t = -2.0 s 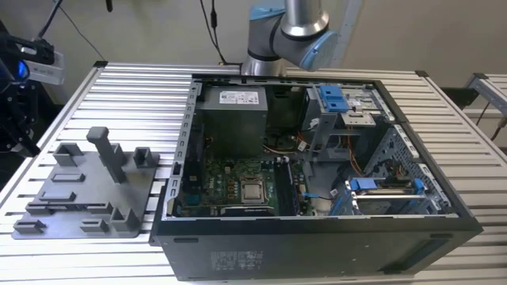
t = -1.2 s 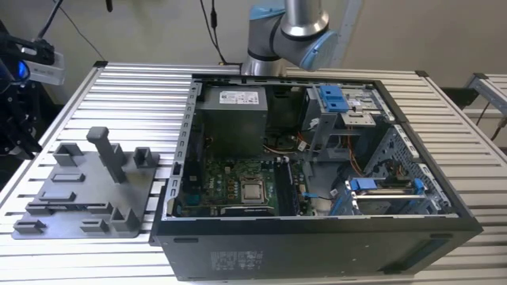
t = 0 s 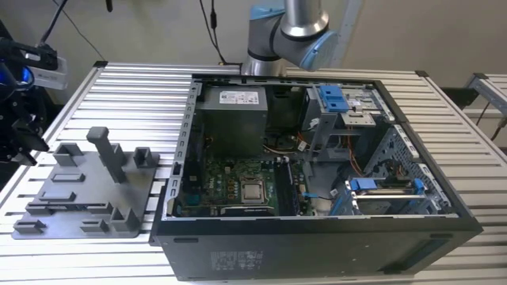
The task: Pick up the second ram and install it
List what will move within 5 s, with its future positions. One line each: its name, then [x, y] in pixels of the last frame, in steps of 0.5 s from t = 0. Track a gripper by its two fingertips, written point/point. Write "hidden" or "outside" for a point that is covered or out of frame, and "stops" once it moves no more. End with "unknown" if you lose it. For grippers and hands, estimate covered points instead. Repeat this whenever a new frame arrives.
gripper: [42, 153]/[32, 167] [45, 155]/[35, 169] [46, 157]/[37, 171] [48, 159]/[39, 173] [50, 161]/[41, 175] [52, 163]/[43, 177] [54, 166]/[45, 180] [56, 169]/[48, 182] [58, 172]/[50, 186] [60, 177]/[52, 190] [62, 180]/[54, 194]

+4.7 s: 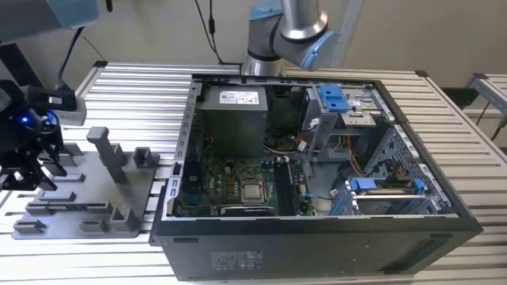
gripper: [61, 178]/[53, 191] [63, 182]/[55, 195] [65, 185]/[58, 198] [67, 188]/[60, 201] [69, 191]/[62, 204] [69, 195]/[62, 208] [70, 197]/[65, 210] [71, 199]/[66, 212] [72, 201]/[67, 214] stops

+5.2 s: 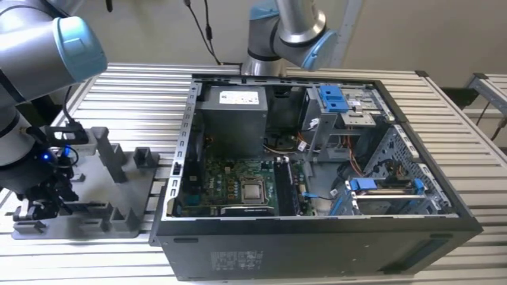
RAM stick: [68, 207] [68, 207] [68, 207] [68, 207] [68, 207] [68, 207] [66, 204] [63, 200] [59, 196] [57, 193] [55, 191]
gripper: [74, 203]/[69, 216] [73, 205]/[70, 214] [72, 208]/[71, 210] [72, 208]/[71, 210] [72, 208]/[71, 210] [72, 208]/[71, 210] [70, 206]/[69, 208] [66, 202]/[65, 204] [63, 198]/[62, 201] [61, 196]/[60, 198] [58, 193]/[57, 195]

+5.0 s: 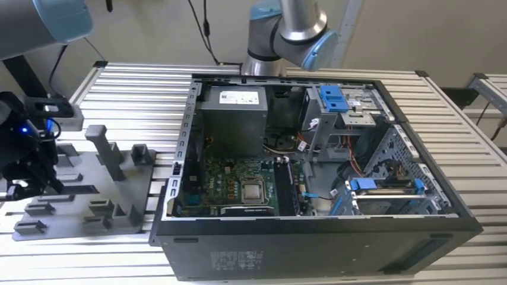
RAM stick: [55, 191] [53, 188] [51, 186] [48, 182] [45, 179] [42, 175] [39, 170] [35, 165] [32, 161] [28, 155] [24, 151]
gripper: [58, 193]/[57, 195] [56, 191]/[55, 193] [55, 189]/[54, 191] [52, 185]/[51, 188] [49, 182]/[48, 184] [45, 178]/[44, 180] [41, 173]/[40, 175] [36, 168]/[35, 170] [32, 164]/[31, 166] [28, 159]/[27, 161] [24, 154]/[22, 156]

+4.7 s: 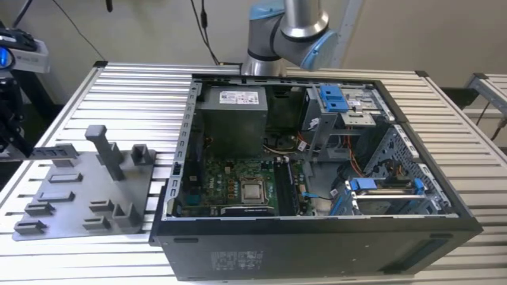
RAM stick: [27, 154] [22, 148] [18, 143] [13, 138] [8, 132] [6, 129] [7, 127] [13, 127] [22, 127] [30, 127] [36, 127]
gripper: [26, 157]/[25, 159] [22, 152]/[21, 154] [17, 147]/[16, 149] [12, 141]/[11, 143] [7, 135]/[6, 138] [3, 131]/[1, 133] [4, 131]/[3, 133] [13, 131]/[11, 133] [24, 131]/[22, 133] [31, 130]/[29, 133] [34, 130]/[33, 133]

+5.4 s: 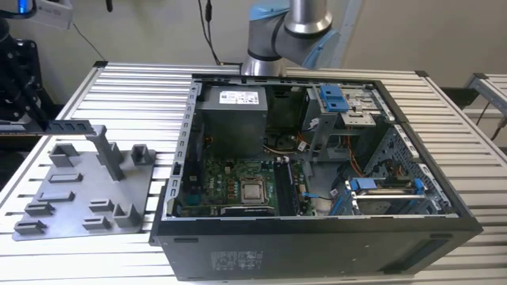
RAM stick: [42, 127] [54, 128] [62, 128] [67, 128] [73, 128] [81, 128] [89, 128] [95, 127] [101, 127] [107, 127] [110, 127]
gripper: [42, 130]/[41, 133] [55, 130]/[54, 133] [62, 130]/[61, 132] [67, 130]/[66, 132] [74, 130]/[73, 132] [81, 130]/[80, 132] [89, 130]/[88, 132] [96, 130]/[95, 132] [102, 130]/[101, 132] [108, 129]/[107, 132] [113, 129]/[113, 132]

